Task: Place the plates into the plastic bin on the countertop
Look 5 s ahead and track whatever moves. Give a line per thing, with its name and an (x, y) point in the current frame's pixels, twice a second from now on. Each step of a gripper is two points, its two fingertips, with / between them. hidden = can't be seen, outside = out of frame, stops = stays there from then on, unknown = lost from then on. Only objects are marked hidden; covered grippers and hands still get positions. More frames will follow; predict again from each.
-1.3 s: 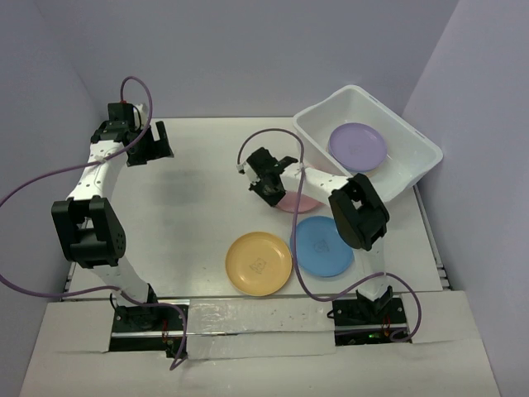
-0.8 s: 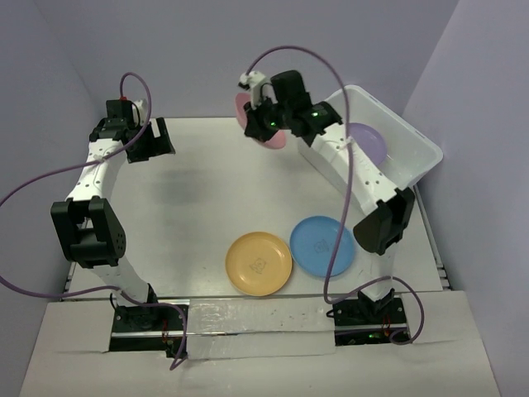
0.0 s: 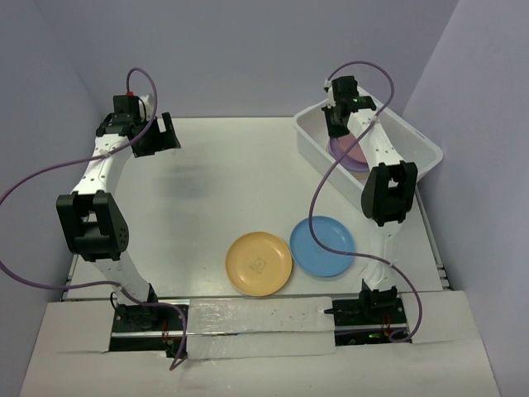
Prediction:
blue plate: (322, 246) (322, 246) (322, 246) (322, 246) (323, 247) (323, 241) (313, 209) (316, 148) (350, 113) (360, 131) (359, 144)
robot's left gripper: (155, 152)/(180, 146) (156, 154)/(181, 149) (170, 152)/(191, 152) (167, 154)/(189, 155) (166, 156)/(188, 157) (164, 156)/(187, 157) (166, 156)/(189, 156) (165, 151)/(188, 150) (165, 146)/(188, 145) stops
robot's right gripper: (335, 136)/(336, 136) (312, 127)/(336, 119) (296, 179)/(293, 154) (307, 219)/(298, 206) (310, 222)/(302, 212) (313, 228)/(313, 227) (309, 176)/(309, 176) (319, 109)/(319, 109) (388, 124)/(388, 124) (382, 140)/(394, 147) (337, 123)/(356, 126)

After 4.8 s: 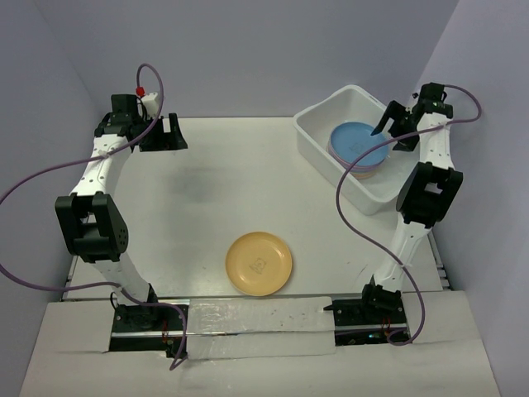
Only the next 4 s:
yellow plate: (259, 263) (259, 263) (259, 263) (259, 263) (259, 265) (278, 187) (351, 129) (362, 138) (360, 141)
robot's left gripper: (164, 147)/(187, 146) (167, 148)/(189, 147) (167, 157)/(189, 156) (169, 167)/(191, 166) (168, 172)/(190, 172) (167, 163)/(189, 162) (171, 144)/(193, 143) (173, 141)/(194, 140) (169, 126)/(192, 125)
robot's right gripper: (372, 135)/(392, 148) (279, 149)/(291, 136) (275, 219)/(278, 207) (270, 236)/(274, 226) (267, 242)/(268, 239) (278, 183)/(278, 183) (394, 129)/(394, 129) (378, 136)/(396, 150) (318, 115)/(342, 116)

